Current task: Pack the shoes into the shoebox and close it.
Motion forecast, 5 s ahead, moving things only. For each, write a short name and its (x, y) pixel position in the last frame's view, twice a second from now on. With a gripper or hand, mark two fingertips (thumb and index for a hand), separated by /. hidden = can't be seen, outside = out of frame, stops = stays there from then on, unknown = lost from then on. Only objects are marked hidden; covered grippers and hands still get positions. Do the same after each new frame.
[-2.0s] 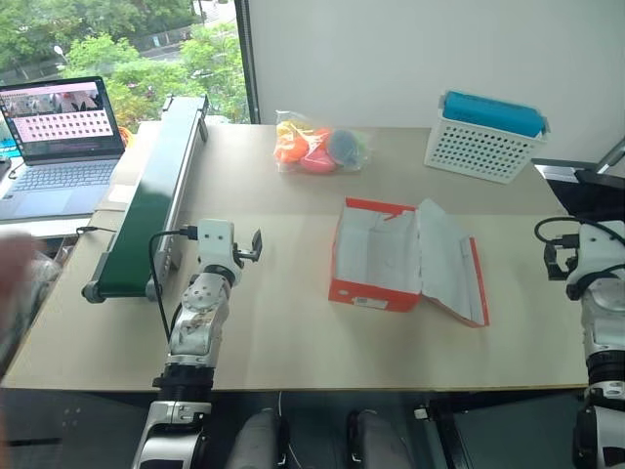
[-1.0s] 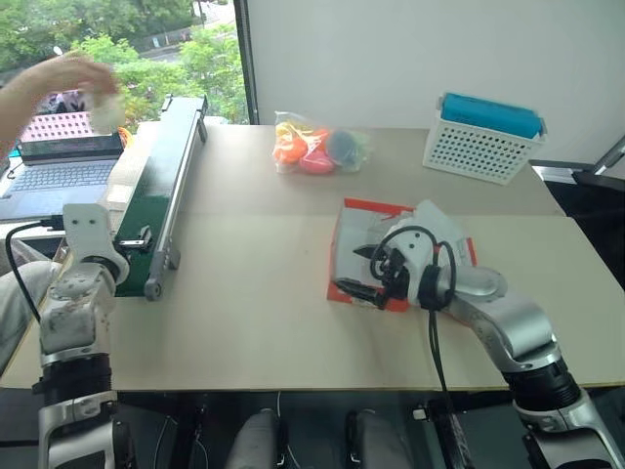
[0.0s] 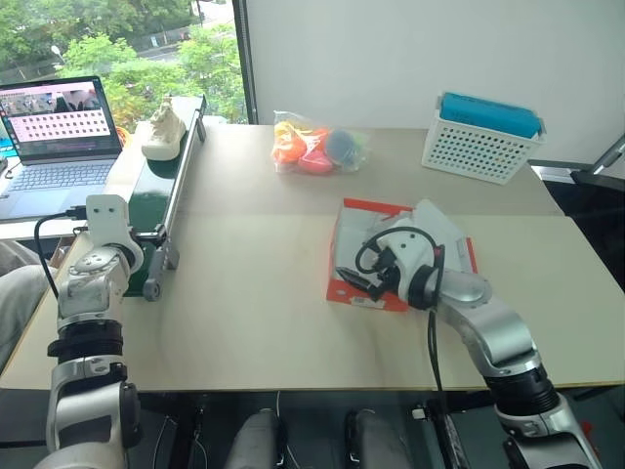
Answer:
cream perforated shoe: (164, 133) (154, 158) (144, 189) (136, 216) (137, 221) (134, 232) (111, 264) (106, 264) (102, 265) (109, 261) (115, 259)
left gripper: (102, 226)/(161, 225) (99, 223)/(158, 222) (85, 208)/(146, 206) (73, 216)/(129, 213) (86, 215)/(127, 212) (99, 196)/(130, 192) (115, 190)/(140, 192) (83, 196)/(116, 202) (50, 201)/(93, 211) (78, 235)/(117, 245) (107, 244)/(130, 251)
right gripper: (336, 269)/(361, 243) (332, 269)/(358, 242) (333, 268)/(358, 242) (336, 266)/(362, 241) (343, 257)/(372, 236) (345, 257)/(374, 236) (343, 258)/(372, 236) (334, 258)/(363, 235) (325, 258)/(353, 234) (325, 254)/(353, 233) (326, 251)/(356, 232)

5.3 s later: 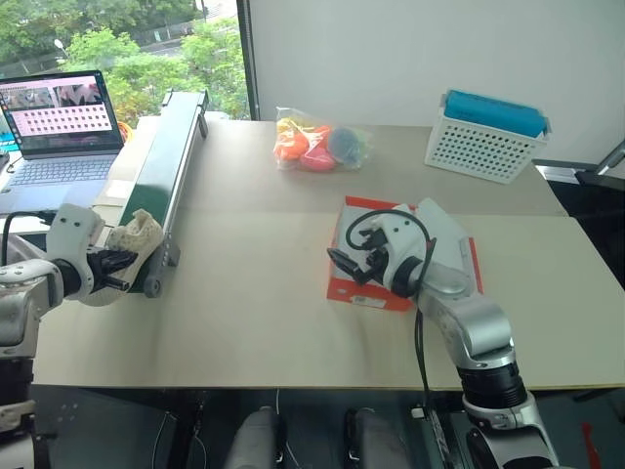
cream perforated shoe: (119, 258) (151, 231) (237, 199) (298, 191) (290, 200) (304, 203) (305, 205) (307, 207) (312, 204) (364, 205) (400, 233)
left gripper: (124, 249)/(139, 255) (150, 224)/(166, 228) (227, 195)/(244, 196) (287, 189)/(305, 188) (280, 196)/(297, 196) (295, 200)/(311, 200) (297, 202)/(314, 202) (299, 203)/(316, 203) (300, 204)/(325, 208) (308, 232)/(329, 245) (324, 257)/(336, 278)
right gripper: (327, 249)/(357, 232) (324, 232)/(355, 223) (293, 212)/(324, 217) (318, 188)/(332, 198) (316, 187)/(331, 198) (317, 190)/(333, 200) (315, 178)/(329, 193) (314, 170)/(326, 186) (320, 171)/(330, 182) (372, 171)/(380, 179) (397, 202)/(405, 202)

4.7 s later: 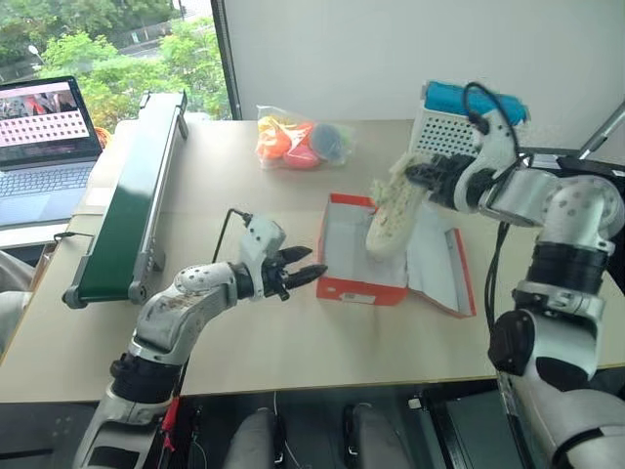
cream perforated shoe: (397, 206) (402, 251) (396, 262) (387, 265) (384, 264) stops
cream perforated shoe: hidden hidden hidden hidden hidden (12, 125) (143, 105) (170, 114) (161, 138) (150, 167) (138, 198)
red shoebox with hinged lid: (395, 254) (409, 258) (410, 261) stops
left gripper: (313, 250)/(328, 268) (331, 262)/(342, 285) (334, 262)/(347, 286) (299, 255)/(320, 274) (213, 237)/(249, 244) (127, 219)/(178, 215) (106, 220)/(162, 216) (110, 222)/(167, 220) (117, 223)/(173, 222) (112, 222)/(169, 220) (106, 232)/(154, 227)
right gripper: (404, 172)/(412, 178) (392, 222)/(401, 219) (383, 231)/(390, 226) (365, 240)/(373, 230) (341, 266)/(357, 245) (317, 293)/(340, 261) (313, 293)/(338, 263) (305, 312)/(325, 276) (307, 317)/(323, 278) (305, 311)/(323, 273) (304, 306)/(324, 269)
human hand on the left: outside outside outside outside outside (14, 137)/(37, 149) (156, 107)/(153, 91) outside outside outside outside

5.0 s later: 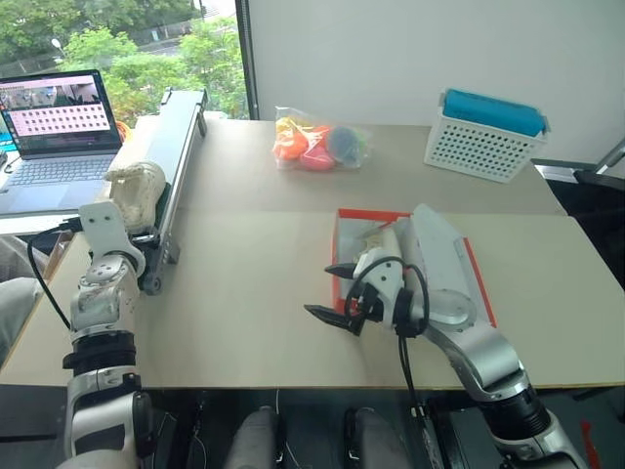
cream perforated shoe: (138, 198) (132, 213) (177, 176) (276, 192) (315, 197) (319, 194) (329, 197) (362, 192) (364, 233) (348, 257) (348, 268)
left gripper: (106, 232)/(154, 227) (119, 229)/(151, 225) (181, 191)/(199, 183) (273, 206)/(291, 205) (308, 213)/(327, 213) (312, 214)/(331, 214) (297, 218)/(330, 225) (280, 242)/(310, 255) (294, 255)/(322, 271) stops
right gripper: (304, 306)/(324, 269) (307, 301)/(328, 266) (310, 284)/(334, 253) (301, 196)/(319, 207) (310, 180)/(323, 199) (320, 186)/(329, 196) (331, 187)/(340, 198) (366, 180)/(373, 191) (362, 219)/(371, 215) (342, 249)/(351, 244) (341, 263)/(349, 256)

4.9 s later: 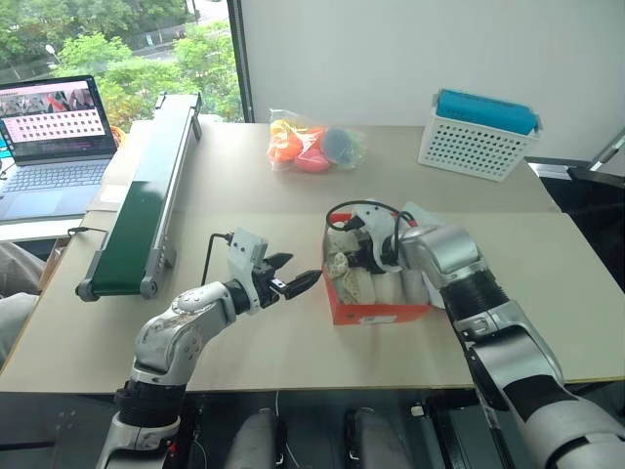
cream perforated shoe: (384, 269) (376, 276) (377, 275) (388, 263) (390, 262) (390, 260) (387, 255) (383, 249) (372, 247) stops
cream perforated shoe: (350, 266) (341, 277) (341, 278) (356, 264) (359, 264) (359, 263) (358, 259) (358, 255) (349, 254) stops
red shoebox with hinged lid: (405, 266) (395, 272) (396, 272) (406, 260) (409, 260) (408, 259) (404, 253) (400, 247) (389, 245) (398, 210) (368, 244)
white handheld controller: hidden hidden hidden hidden hidden hidden hidden (83, 237) (57, 243) hidden hidden
left gripper: (293, 255)/(322, 271) (297, 258)/(327, 277) (298, 264)/(327, 282) (306, 255)/(333, 277) (315, 259)/(340, 283) (326, 261)/(352, 289) (327, 258)/(352, 286) (328, 256)/(352, 283) (323, 251)/(349, 278) (322, 248)/(348, 276) (319, 246)/(345, 274)
right gripper: (344, 261)/(352, 254) (331, 270)/(340, 263) (322, 270)/(338, 257) (368, 233)/(375, 229) (433, 272)/(442, 272) (472, 310)/(481, 306) (466, 299)/(475, 295) (460, 288)/(468, 285) (458, 275)/(465, 271) (504, 168)/(514, 160) (435, 131)/(442, 128)
human hand on the left: outside outside outside outside outside outside outside (208, 234)/(109, 305) (177, 263)/(80, 315) outside outside

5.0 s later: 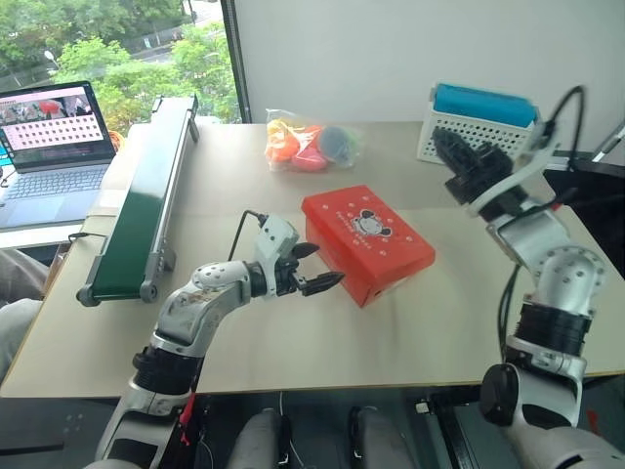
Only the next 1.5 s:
left gripper: (319, 246)/(345, 274) (313, 245)/(339, 272) (282, 236)/(312, 254) (247, 231)/(282, 238)
right gripper: (435, 131)/(442, 128) (346, 240)/(353, 234) (402, 226)/(411, 219) (481, 224)/(490, 217)

